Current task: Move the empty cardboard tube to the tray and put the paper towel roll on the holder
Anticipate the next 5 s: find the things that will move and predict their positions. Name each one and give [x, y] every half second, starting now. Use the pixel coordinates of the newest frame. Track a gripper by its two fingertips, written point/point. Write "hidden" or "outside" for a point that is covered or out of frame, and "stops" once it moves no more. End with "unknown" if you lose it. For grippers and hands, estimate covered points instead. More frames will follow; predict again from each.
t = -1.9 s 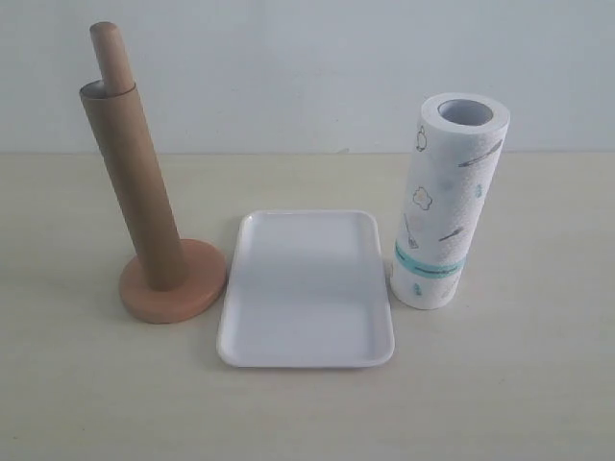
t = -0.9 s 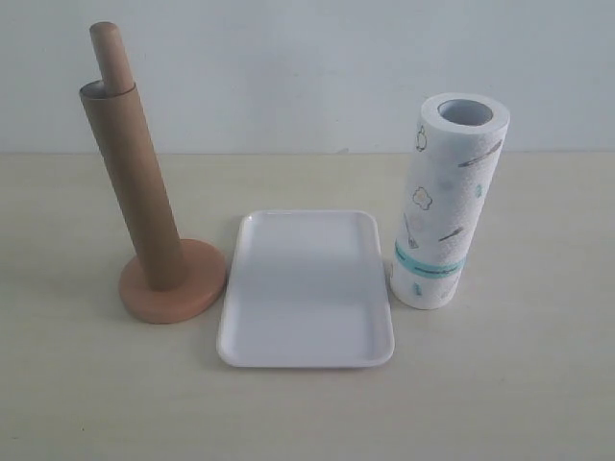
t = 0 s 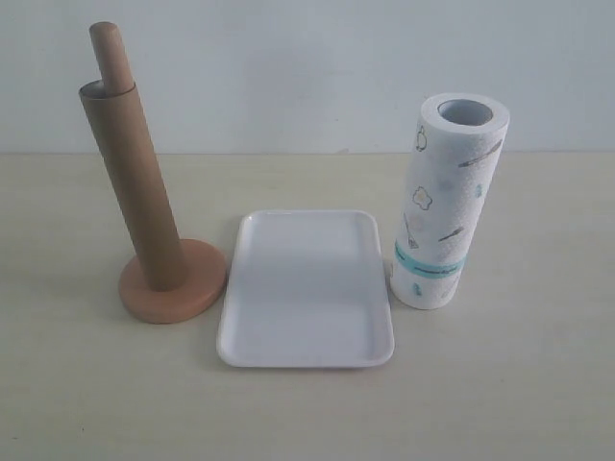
brown cardboard tube: [137, 187] [137, 187] [137, 187] [137, 187] [137, 187] [137, 187] [140, 187] [136, 166] hidden hidden [209, 158]
robot's left gripper: outside outside outside [12, 162]/[16, 164] [55, 141]/[112, 144] [104, 138]/[167, 137] [123, 133]/[160, 132] [84, 27]/[122, 26] outside outside [231, 32]/[265, 46]

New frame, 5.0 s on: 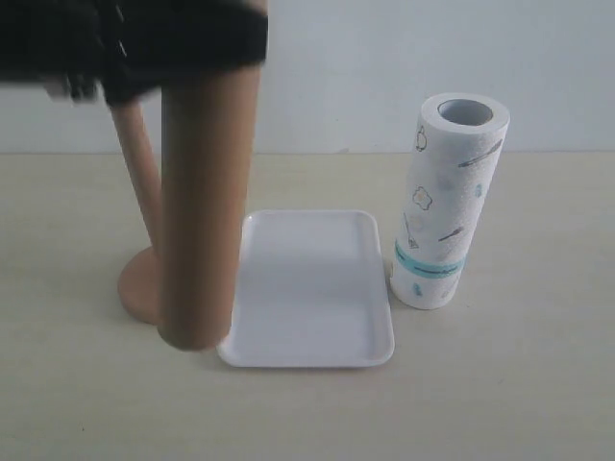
brown cardboard tube: [209, 158] [252, 231] [297, 219] [311, 245] [316, 258] [340, 255] [329, 260] [312, 255] [296, 252] [290, 250] [280, 248]
robot's left gripper: [231, 32]/[265, 46] [238, 153]/[279, 136] [288, 151]/[328, 133] [302, 186]/[340, 172] [307, 187]/[345, 175] [308, 178]/[351, 163] [352, 184]/[355, 183] [327, 67]/[331, 66] [128, 2]/[130, 1] outside outside

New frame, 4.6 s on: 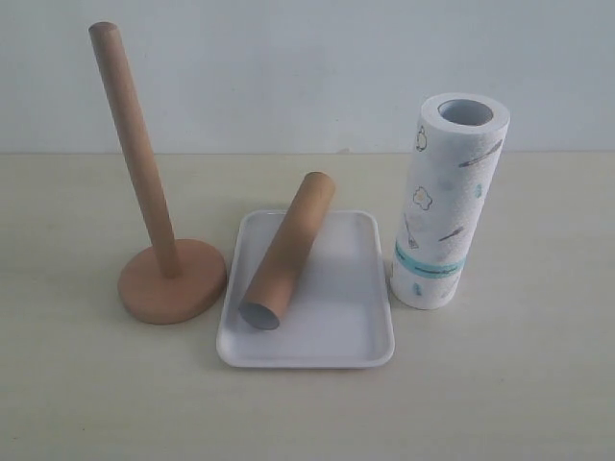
brown cardboard tube: [288, 250] [278, 248] [272, 247] stops

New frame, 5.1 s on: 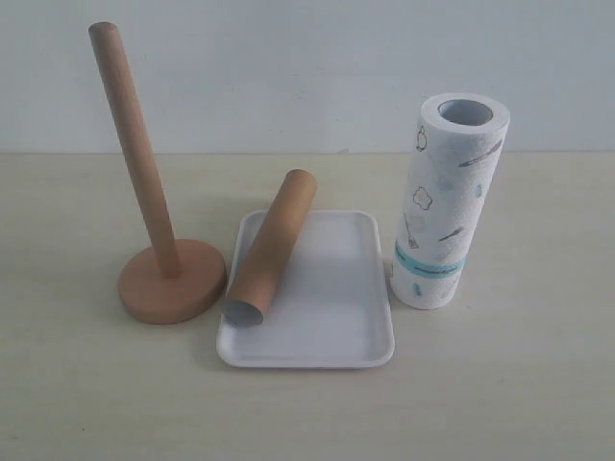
printed white paper towel roll: [446, 200] [446, 200] [446, 200] [446, 200] [446, 200] [446, 200] [446, 200] [439, 202] [468, 135] [549, 35] [378, 5]
robot's right gripper: outside outside [557, 267]/[557, 267] [503, 284]/[517, 274] [473, 261]/[562, 228] [486, 228]/[584, 191] [441, 211]/[524, 180] [404, 180]/[463, 152] [420, 153]/[479, 131] outside outside

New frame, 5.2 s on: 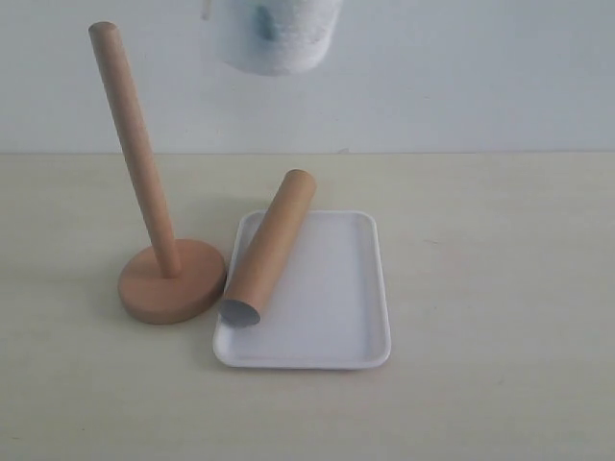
printed white paper towel roll: [283, 0] [131, 0] [108, 0] [107, 0] [102, 0] [100, 0] [104, 6] [114, 44] [102, 107] [96, 140] [91, 153]
wooden paper towel holder: [155, 204] [155, 204] [155, 204] [155, 204] [155, 204] [155, 204] [155, 204] [153, 204] [145, 208] [133, 226] [126, 232]
robot's right gripper: outside outside outside outside outside outside outside outside [29, 55]/[115, 34] [30, 100]/[114, 78] [15, 104]/[100, 81]

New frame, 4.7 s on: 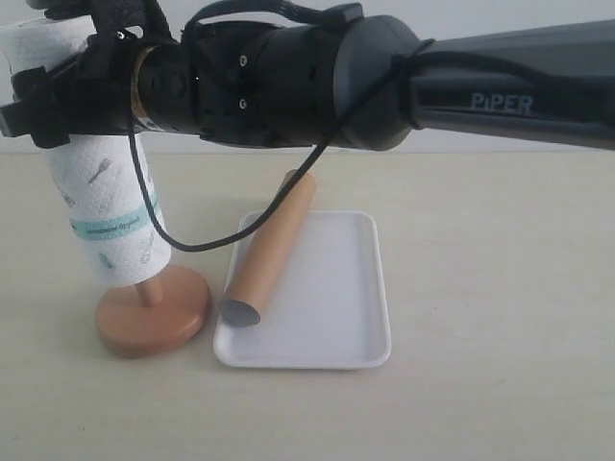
printed white paper towel roll: [92, 152] [89, 153] [95, 177] [92, 185] [95, 186] [101, 196] [110, 214] stops
wooden paper towel holder: [127, 231] [125, 233] [121, 236] stops
robot's right gripper: [21, 104]/[105, 82] [15, 104]/[100, 81] [26, 141]/[104, 107] [18, 149]/[95, 111] [24, 144]/[104, 114] [15, 149]/[117, 111] outside/[102, 68] outside outside outside outside

